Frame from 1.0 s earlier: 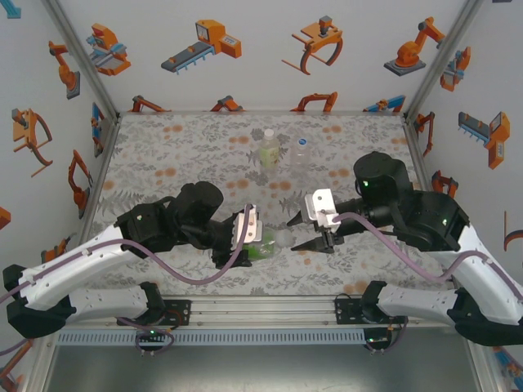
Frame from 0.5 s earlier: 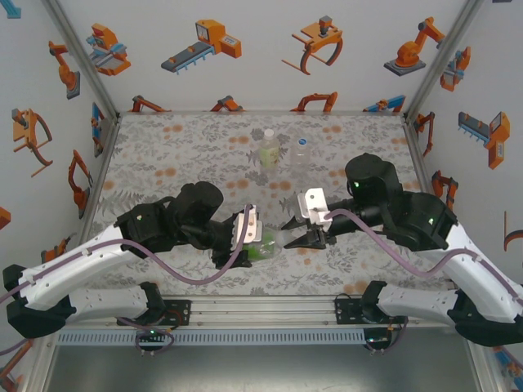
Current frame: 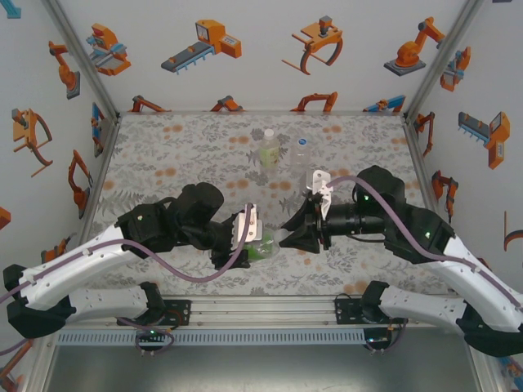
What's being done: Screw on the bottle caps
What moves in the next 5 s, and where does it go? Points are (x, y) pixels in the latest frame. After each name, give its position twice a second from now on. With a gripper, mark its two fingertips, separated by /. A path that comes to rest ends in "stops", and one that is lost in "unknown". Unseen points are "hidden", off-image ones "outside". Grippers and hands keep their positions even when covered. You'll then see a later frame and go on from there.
clear bottle with green label: (261, 245) (262, 239) (271, 217) (282, 194) (287, 180) (290, 173) stops
robot's left gripper: (261, 241)/(260, 262) (256, 223)/(258, 262) (236, 215)/(246, 250) (222, 217)/(238, 248) (212, 217)/(232, 246) (211, 218)/(231, 246) (210, 218)/(231, 243) (196, 196)/(222, 212) (167, 189)/(195, 195) (159, 191)/(186, 194) (155, 187)/(181, 187)
robot's right gripper: (276, 231)/(277, 219) (271, 226)/(273, 215) (266, 197)/(273, 189) (283, 162)/(292, 159) (288, 147)/(298, 145) (284, 145)/(293, 143) (282, 135)/(296, 132) (305, 134)/(334, 129) (348, 179)/(379, 180) (355, 189)/(383, 194) (353, 183)/(380, 187)

